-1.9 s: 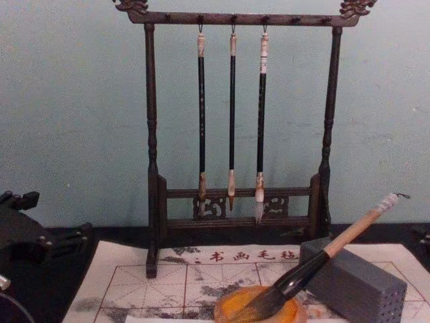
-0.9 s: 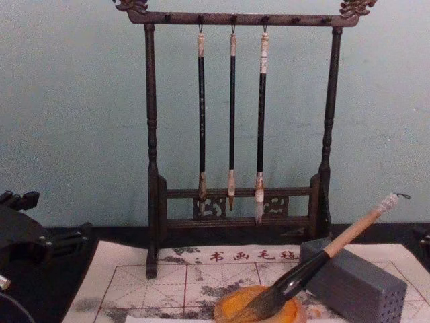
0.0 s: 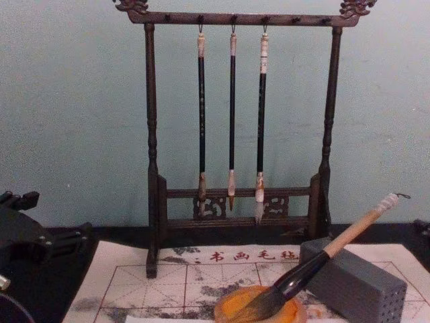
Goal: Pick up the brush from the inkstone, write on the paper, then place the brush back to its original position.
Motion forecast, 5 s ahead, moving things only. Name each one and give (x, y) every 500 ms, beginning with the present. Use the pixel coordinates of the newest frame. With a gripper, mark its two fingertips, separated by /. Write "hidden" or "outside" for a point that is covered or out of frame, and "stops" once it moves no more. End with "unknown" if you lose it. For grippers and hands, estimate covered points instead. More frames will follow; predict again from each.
right gripper: (429, 210)/(413, 230) (415, 210)/(413, 237) (393, 203)/(408, 237) (378, 200)/(394, 237) (365, 201)/(381, 236) (362, 198)/(380, 234) (360, 198)/(378, 234) (360, 197)/(377, 234) (359, 196)/(377, 233) (359, 198)/(376, 233) (362, 204)/(376, 229)

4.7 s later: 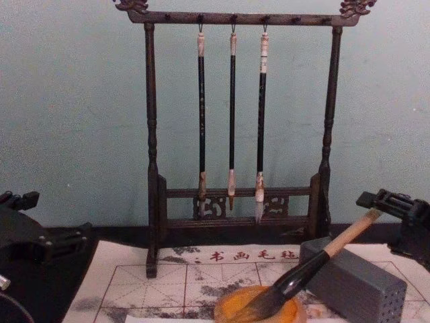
large calligraphy brush with wooden handle: (314, 262) (314, 262) (314, 262) (315, 260) (317, 251) (320, 238) (340, 233) (361, 241) (380, 253) (394, 263) (399, 266)
right gripper: (359, 199)/(376, 233) (364, 206)/(375, 227) (367, 212)/(374, 222) (367, 210)/(375, 220) (371, 200)/(378, 211) (378, 185)/(385, 197) (398, 175)/(404, 187) (415, 176)/(421, 189) (425, 183)/(429, 196) (429, 190)/(429, 203) (429, 192)/(429, 205)

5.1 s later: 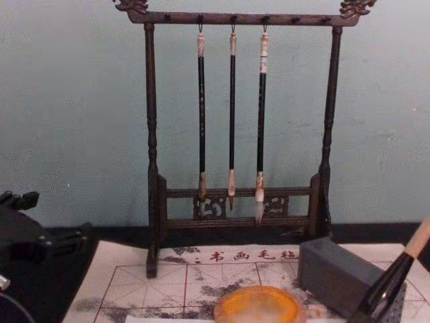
large calligraphy brush with wooden handle: (400, 266) (401, 262) (403, 263) (406, 268) (410, 269) (414, 268) (419, 265) (420, 259) (414, 251) (408, 243) (386, 224)
right gripper: (429, 192)/(429, 205) (429, 187)/(429, 200) (429, 186)/(429, 199) (429, 190)/(429, 203) (429, 190)/(429, 203) (429, 189)/(429, 202) (429, 186)/(429, 199) (429, 182)/(429, 195) (429, 176)/(429, 189) (429, 170)/(429, 183) (429, 155)/(429, 168)

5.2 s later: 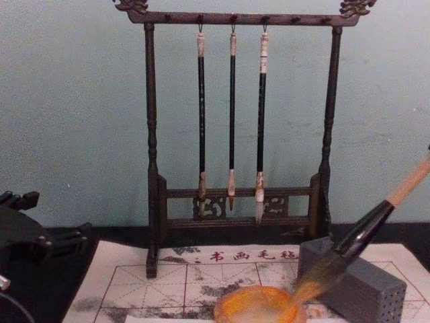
large calligraphy brush with wooden handle: (377, 217) (343, 224) (324, 233) (316, 243) (314, 248) (316, 251) (317, 255) (318, 257) (318, 258) stops
right gripper: (429, 149)/(429, 162) (395, 157)/(400, 170) (373, 169)/(381, 181) (364, 179)/(372, 191) (362, 185)/(370, 197) (365, 192)/(372, 204) (368, 198)/(375, 210) (368, 201)/(376, 213) (368, 202)/(376, 213) (364, 196)/(379, 225) (361, 189)/(382, 228)

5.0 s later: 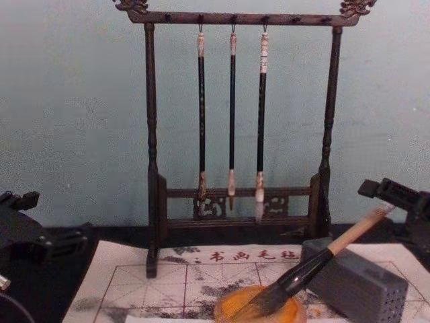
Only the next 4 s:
right gripper: (361, 188)/(382, 228) (370, 182)/(387, 220) (389, 184)/(392, 220) (413, 192)/(399, 226) (429, 199)/(404, 231) stops

